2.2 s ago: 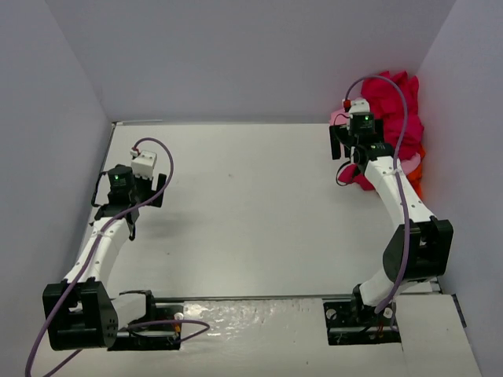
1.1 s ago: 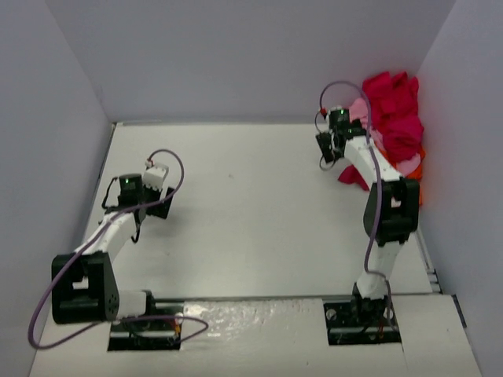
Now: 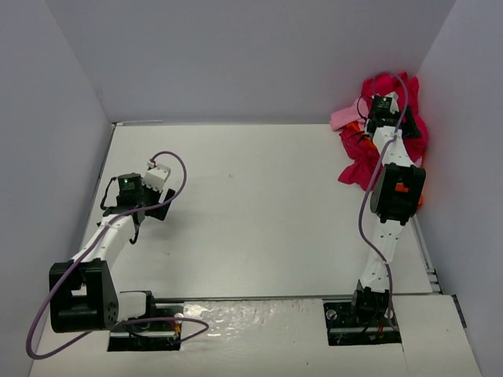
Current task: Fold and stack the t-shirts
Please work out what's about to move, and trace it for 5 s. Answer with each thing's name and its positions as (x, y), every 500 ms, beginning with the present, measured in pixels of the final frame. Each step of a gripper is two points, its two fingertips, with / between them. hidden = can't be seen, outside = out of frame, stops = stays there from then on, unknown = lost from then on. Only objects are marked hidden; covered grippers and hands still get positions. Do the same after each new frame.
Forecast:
bright red t-shirt: (396, 115) (393, 106) (358, 126) (301, 186) (288, 208) (288, 208) (289, 207) (290, 206) stops
left gripper: (146, 214)/(162, 220) (147, 213)/(163, 218) (148, 211)/(165, 216) (151, 209)/(168, 215) (163, 201)/(179, 209) (194, 193)/(206, 201) (217, 189)/(228, 198) (221, 188)/(233, 197) (224, 192)/(237, 202) (232, 200)/(239, 206) (235, 203)/(243, 211)
right gripper: (401, 141)/(419, 136) (391, 112)/(394, 110) (340, 112)/(343, 112) (293, 172)/(300, 177) (305, 189)/(318, 188) (313, 189)/(325, 181) (316, 184)/(329, 175) (322, 168)/(336, 160) (320, 162)/(336, 156) (308, 168)/(316, 164) (307, 167)/(311, 166)

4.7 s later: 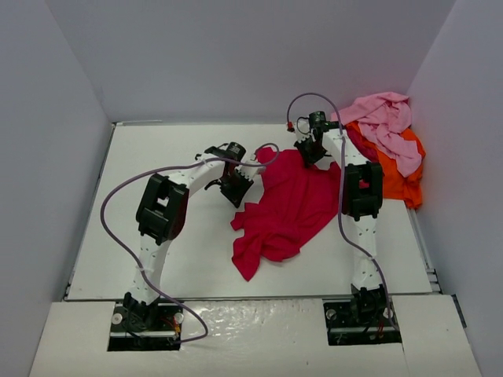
bright red t-shirt: (292, 204) (292, 204) (292, 204) (292, 204) (285, 200) (260, 131) (227, 157) (243, 191) (246, 185) stops
left gripper: (235, 204)/(238, 207) (234, 202)/(246, 213) (236, 208)/(248, 218) (244, 219)/(250, 223) (234, 203)/(237, 205) (162, 147)/(165, 148) (131, 140)/(135, 142) (121, 159)/(124, 161) (146, 148)/(150, 149) (147, 140)/(160, 146) (146, 177)/(160, 184)
right gripper: (307, 167)/(310, 166) (308, 167)/(311, 166) (308, 167)/(311, 166) (308, 167)/(311, 166) (314, 160)/(317, 158) (341, 108)/(344, 106) (351, 113)/(354, 112) (352, 133)/(355, 131) (334, 126)/(337, 125) (312, 141)/(325, 135) (322, 161)/(337, 154)

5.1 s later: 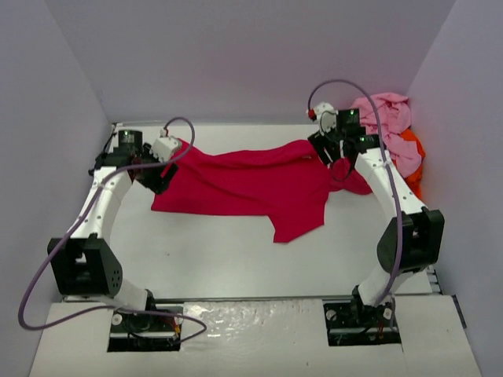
dark crimson t-shirt: (355, 166) (355, 166) (357, 166) (364, 166) stops
left gripper: (146, 186)/(160, 194) (148, 196)/(161, 205) (149, 196)/(162, 205) (149, 201)/(162, 210) (147, 209)/(161, 219) (151, 214)/(158, 225) (155, 209)/(158, 213) stops
right gripper: (325, 165)/(340, 158) (332, 169)/(345, 164) (333, 174)/(336, 172) (348, 179)/(353, 176) (353, 166)/(366, 161) (356, 173)/(371, 168) (358, 181)/(373, 176) (339, 217)/(354, 207) (312, 241)/(324, 229) (312, 229)/(316, 225) (302, 210)/(306, 208)

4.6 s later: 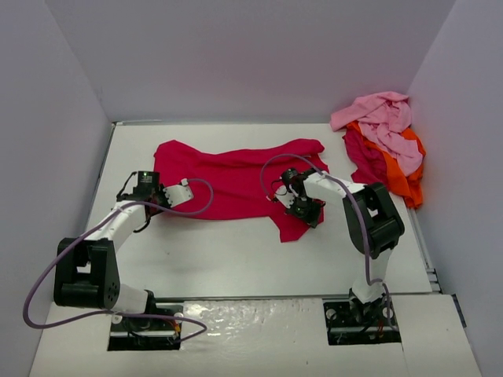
bright red t-shirt: (243, 185) (238, 185) (233, 185) stops
left gripper: (153, 210)/(156, 212) (153, 213)/(155, 215) (152, 216)/(154, 218) (152, 217)/(154, 220) (152, 216)/(154, 219) (151, 218)/(154, 221) (151, 221)/(153, 223) stops
right gripper: (312, 227)/(315, 225) (300, 205)/(303, 203) (288, 184)/(292, 182) (297, 178)/(307, 173) (304, 199)/(315, 191) (294, 214)/(304, 205) (283, 218)/(289, 212) (277, 217)/(281, 214) (278, 214)/(281, 212) (283, 205)/(286, 203) (267, 192)/(271, 188)

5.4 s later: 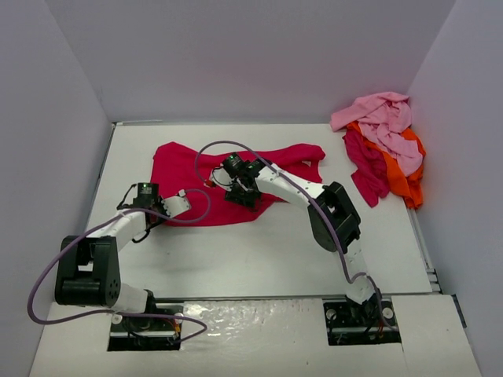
right gripper: (251, 208)/(260, 197) (275, 188)/(283, 177) (270, 193)/(279, 182) (264, 199)/(272, 188) (260, 203)/(267, 192) (261, 202)/(268, 191) stops

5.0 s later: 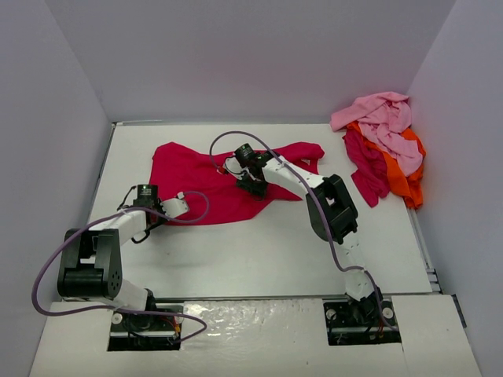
bright red t-shirt: (230, 183) (230, 183) (230, 183) (230, 182) (231, 180) (228, 172) (220, 158) (212, 199) (221, 196) (227, 193) (228, 192)
left gripper: (152, 225)/(154, 227) (152, 225)/(154, 227) (152, 225)/(154, 227) (152, 225)/(154, 227) (148, 214)/(150, 216) (123, 180)/(126, 182) (77, 124)/(81, 126) (20, 142)/(23, 144) (57, 109)/(61, 111) (122, 124)/(126, 126) (144, 145)/(147, 147)
right gripper: (262, 198)/(267, 188) (263, 196)/(269, 186) (262, 194)/(266, 186) (261, 191)/(264, 187) (262, 182)/(265, 180) (298, 159)/(300, 157) (371, 124)/(373, 121) (433, 128)/(436, 125) (414, 92)/(417, 88) (329, 100)/(331, 97) (292, 139)/(295, 137)

